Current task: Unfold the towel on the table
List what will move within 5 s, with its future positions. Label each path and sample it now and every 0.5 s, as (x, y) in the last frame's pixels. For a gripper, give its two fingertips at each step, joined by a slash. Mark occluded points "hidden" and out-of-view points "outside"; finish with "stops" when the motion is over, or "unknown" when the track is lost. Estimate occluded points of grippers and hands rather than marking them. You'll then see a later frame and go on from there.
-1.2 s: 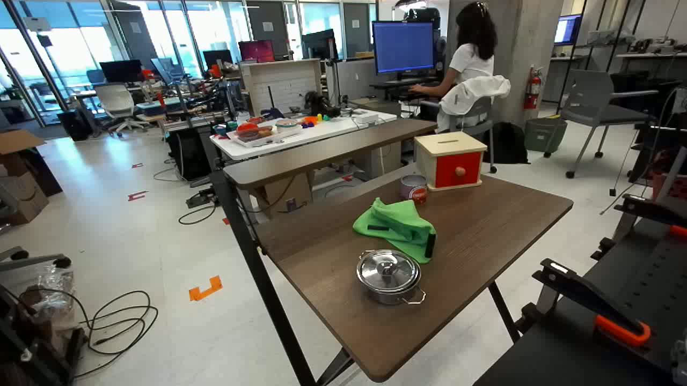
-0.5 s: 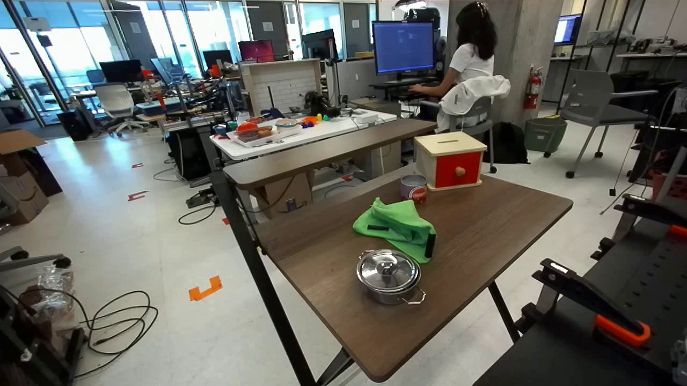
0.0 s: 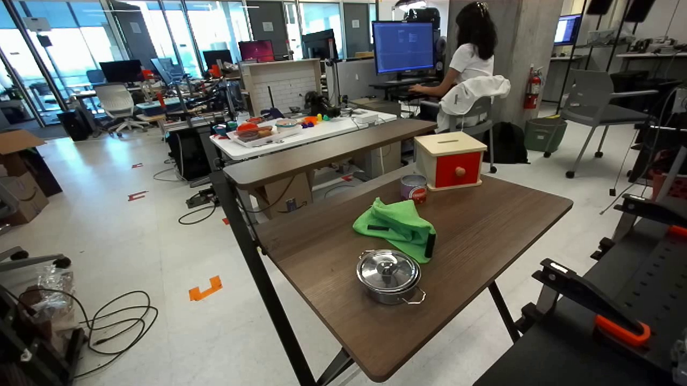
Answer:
green towel: (398, 226) (398, 226) (398, 226) (398, 226) (398, 226) (398, 226) (400, 227) (404, 227) (411, 224) (424, 219) (445, 218)
gripper: (636, 20)/(601, 15) (519, 80)/(478, 73) (457, 140)/(416, 138) (426, 173)/(387, 171) (407, 191)/(369, 190) (387, 208)/(361, 207) (377, 210)/(374, 210) (382, 208)/(382, 208) (400, 185)/(399, 185) (442, 173)/(441, 173) (485, 182)/(484, 182)

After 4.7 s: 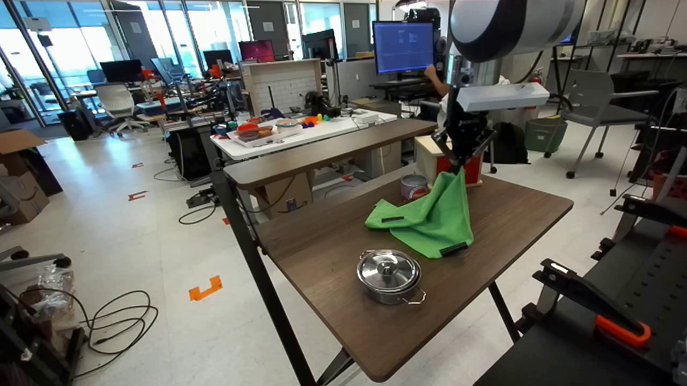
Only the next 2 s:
green towel: (432, 218) (452, 219) (463, 222) stops
gripper: (458, 174)/(457, 174) (495, 188)/(494, 188) (515, 198)/(515, 198) (521, 199)/(511, 202) (519, 181)/(489, 189)

